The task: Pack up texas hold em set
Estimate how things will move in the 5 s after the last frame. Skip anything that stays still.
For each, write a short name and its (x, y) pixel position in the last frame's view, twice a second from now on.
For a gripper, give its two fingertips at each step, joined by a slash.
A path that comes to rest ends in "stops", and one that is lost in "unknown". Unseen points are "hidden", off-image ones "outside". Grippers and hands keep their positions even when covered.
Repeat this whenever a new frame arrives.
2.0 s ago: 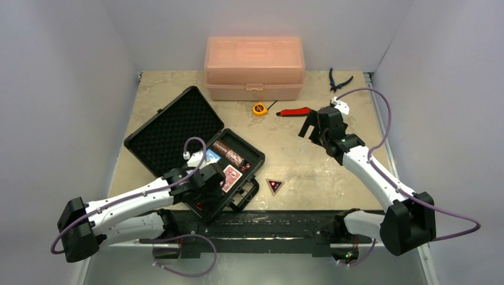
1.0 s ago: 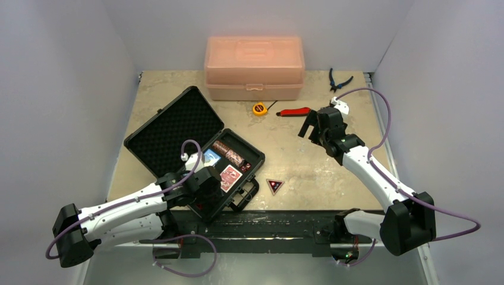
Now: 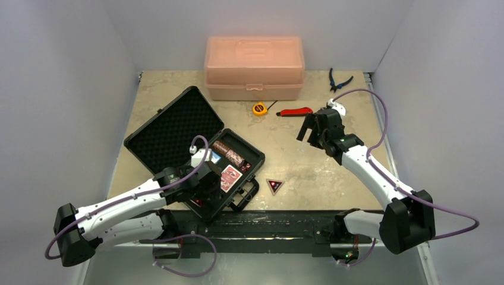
red and black triangular button: (275, 186) (275, 186) (275, 186) (275, 186) (275, 186) (275, 186) (275, 186) (275, 185) (275, 184) (278, 181) (277, 174)
robot's left gripper: (199, 193)/(218, 193) (201, 181)/(221, 184) (198, 167)/(219, 173) (193, 163)/(213, 172) (191, 164)/(210, 171) stops
robot's right gripper: (300, 134)/(320, 141) (287, 148)/(306, 152) (277, 170)/(297, 170) (274, 180)/(295, 178) (266, 176)/(287, 181) (265, 179)/(286, 185) (266, 179)/(286, 185) (267, 179)/(283, 183) (267, 179)/(283, 182) (270, 177)/(285, 179) (270, 172)/(285, 174)

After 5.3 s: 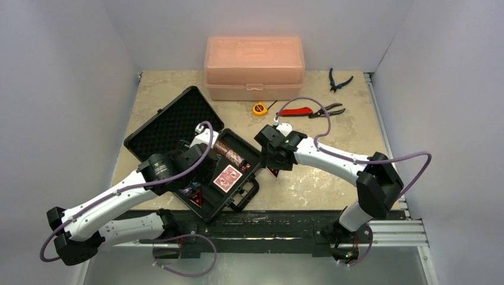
red and black triangular button: (275, 170) (256, 163) (239, 170) (223, 178) (216, 185) (214, 187) (210, 190) stops
robot's left gripper: (189, 164)/(207, 171) (182, 162)/(201, 168) (161, 161)/(182, 162) (158, 161)/(180, 162) (159, 162)/(180, 163) (159, 162)/(181, 163) (160, 162)/(181, 163) (160, 162)/(181, 163) (160, 161)/(184, 163) (163, 160)/(188, 163) (165, 159)/(190, 162)
robot's right gripper: (265, 166)/(280, 168) (245, 159)/(261, 160) (225, 166)/(241, 166) (211, 176)/(227, 175) (205, 181)/(220, 180) (205, 182)/(221, 182) (201, 182)/(223, 182) (198, 180)/(219, 178) (200, 178)/(223, 174) (232, 193)/(253, 191) (246, 192)/(267, 193)

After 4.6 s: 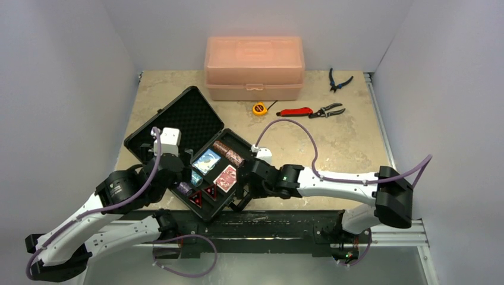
red and black triangular button: (211, 191) (211, 191) (211, 191) (211, 191) (211, 191) (212, 188) (214, 185) (216, 183) (221, 178) (227, 173) (233, 168)
red and black triangular button: (196, 198) (196, 198) (196, 198) (196, 198) (196, 198) (199, 196) (201, 194) (203, 192) (211, 189) (218, 185) (226, 182)
robot's right gripper: (236, 194)/(258, 193) (245, 190)/(266, 191) (246, 183)/(264, 184) (249, 188)/(264, 188) (250, 188)/(259, 187) (252, 181)/(260, 181) (254, 172)/(266, 171) (253, 176)/(269, 176) (252, 177)/(259, 178) (255, 164)/(262, 165) (264, 147)/(273, 147)

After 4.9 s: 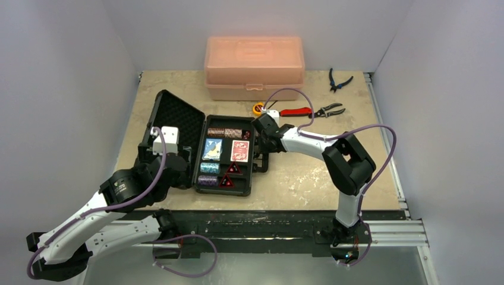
black poker case: (202, 147) (203, 147) (204, 147) (204, 147) (204, 147) (204, 147) (205, 147) (205, 146) (208, 145) (211, 145) (216, 145)
robot's left gripper: (159, 158)/(185, 159) (160, 157)/(186, 159) (171, 155)/(199, 160) (162, 147)/(189, 149) (139, 139)/(162, 132) (131, 133)/(140, 124) (142, 142)/(147, 137) (144, 139)/(149, 134) (150, 135)/(156, 131) (165, 136)/(171, 133) (177, 137)/(183, 134)
robot's right gripper: (264, 148)/(270, 148) (267, 140)/(287, 140) (286, 125)/(309, 128) (286, 128)/(309, 130) (283, 129)/(305, 131) (280, 131)/(302, 132) (276, 139)/(293, 140) (271, 153)/(273, 153) (245, 144)/(246, 143) (220, 149)/(220, 149) (200, 137)/(200, 137)

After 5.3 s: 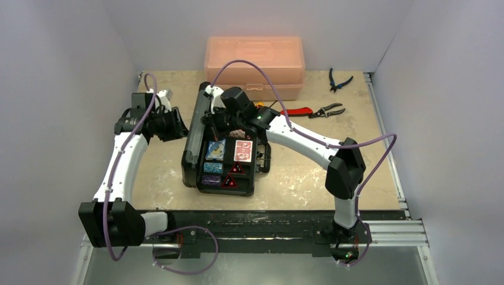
black poker case: (220, 146) (222, 146) (223, 146) (225, 146) (227, 148) (229, 151) (230, 152) (229, 152) (226, 151) (221, 150) (221, 150)
robot's left gripper: (184, 136)/(190, 135) (190, 137)/(196, 136) (192, 137)/(201, 136) (196, 139)/(206, 139) (193, 137)/(208, 137) (195, 139)/(211, 139) (208, 145)/(223, 146) (222, 149)/(236, 150) (225, 148)/(238, 148) (224, 145)/(236, 145) (234, 143)/(239, 144)
robot's right gripper: (202, 138)/(202, 138) (212, 144)/(212, 144) (219, 149)/(219, 149) (228, 148)/(229, 147) (249, 138)/(256, 136) (264, 145)/(280, 143) (269, 159)/(276, 158) (262, 163)/(268, 162) (255, 158)/(261, 157) (251, 157)/(259, 155) (261, 152)/(270, 152)

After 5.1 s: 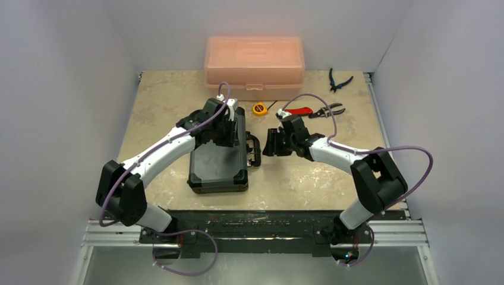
robot's right gripper: (263, 152)/(272, 152) (266, 154)/(270, 154) (264, 153)/(265, 153) (261, 152)/(261, 152) (257, 151)/(257, 151) (251, 148)/(251, 148) (249, 149)/(249, 149) (249, 149)/(249, 149) (251, 149)/(251, 149) (250, 148)/(250, 148) (254, 146)/(255, 146)

